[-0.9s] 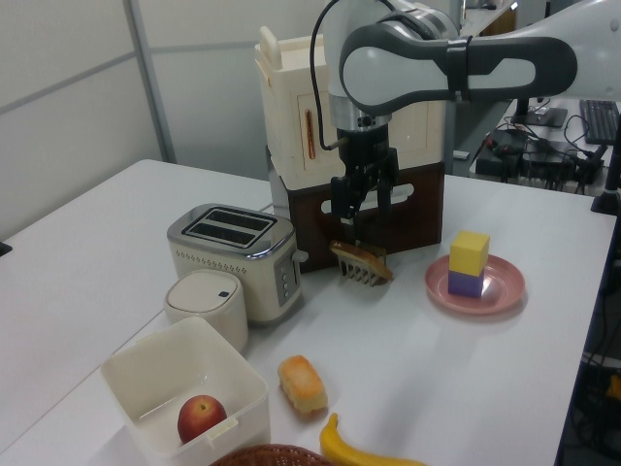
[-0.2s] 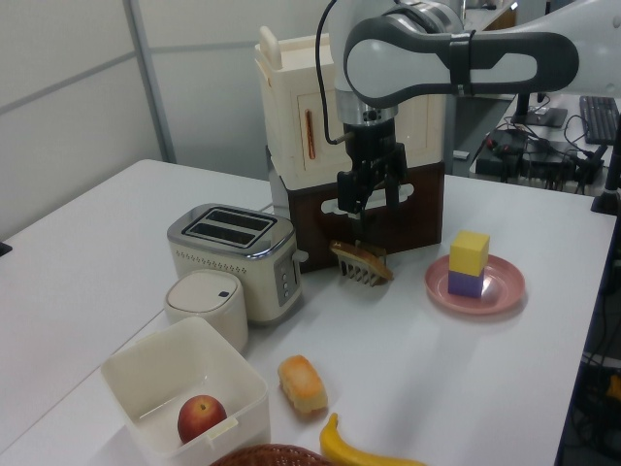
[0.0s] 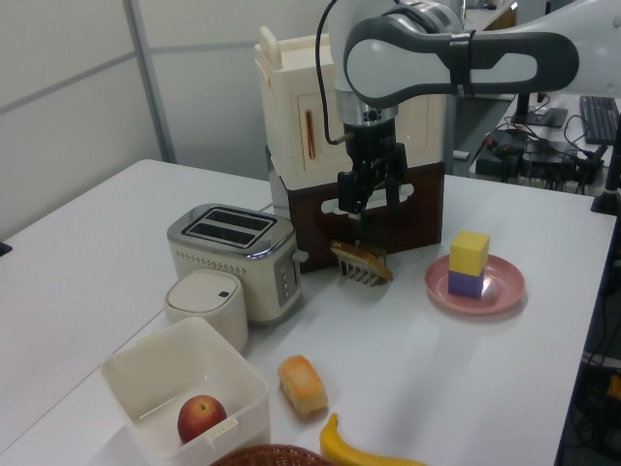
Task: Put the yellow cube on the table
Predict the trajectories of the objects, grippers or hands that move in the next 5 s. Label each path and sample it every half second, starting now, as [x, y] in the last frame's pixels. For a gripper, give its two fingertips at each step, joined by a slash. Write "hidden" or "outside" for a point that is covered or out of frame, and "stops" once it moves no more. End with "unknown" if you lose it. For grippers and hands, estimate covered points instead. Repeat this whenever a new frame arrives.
gripper: [393, 208]/[362, 231] [393, 209]/[362, 231] [393, 213]/[363, 237] [380, 237]/[349, 264] [371, 261]/[339, 289] [358, 287]/[320, 313] [356, 298]/[314, 323] [403, 239]/[375, 264] [448, 205]/[428, 227] [472, 219]/[454, 241] [473, 235]/[458, 259]

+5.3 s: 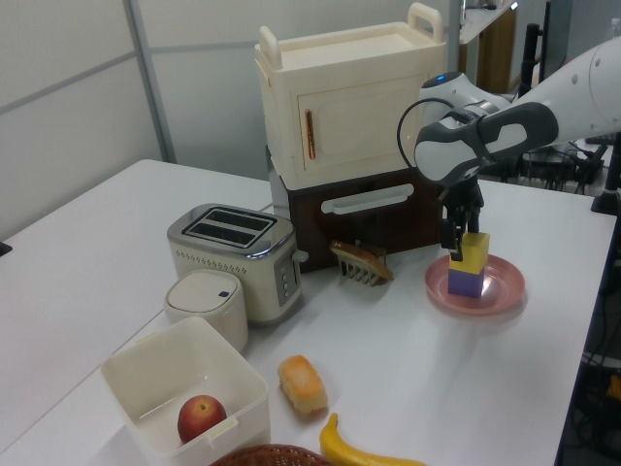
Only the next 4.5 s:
yellow cube: [469, 252] [469, 252] [467, 252] [469, 253] [470, 253] [471, 253] [431, 287] [388, 327] [381, 343] [381, 343]
gripper: [474, 235]/[459, 260] [475, 235]/[459, 260] [473, 235]/[458, 260] [470, 229]/[455, 255] [476, 227]/[461, 252] [478, 238]/[466, 260] [467, 234]/[458, 251] [391, 320]/[376, 343] [381, 291]/[355, 324] [403, 205]/[372, 228]

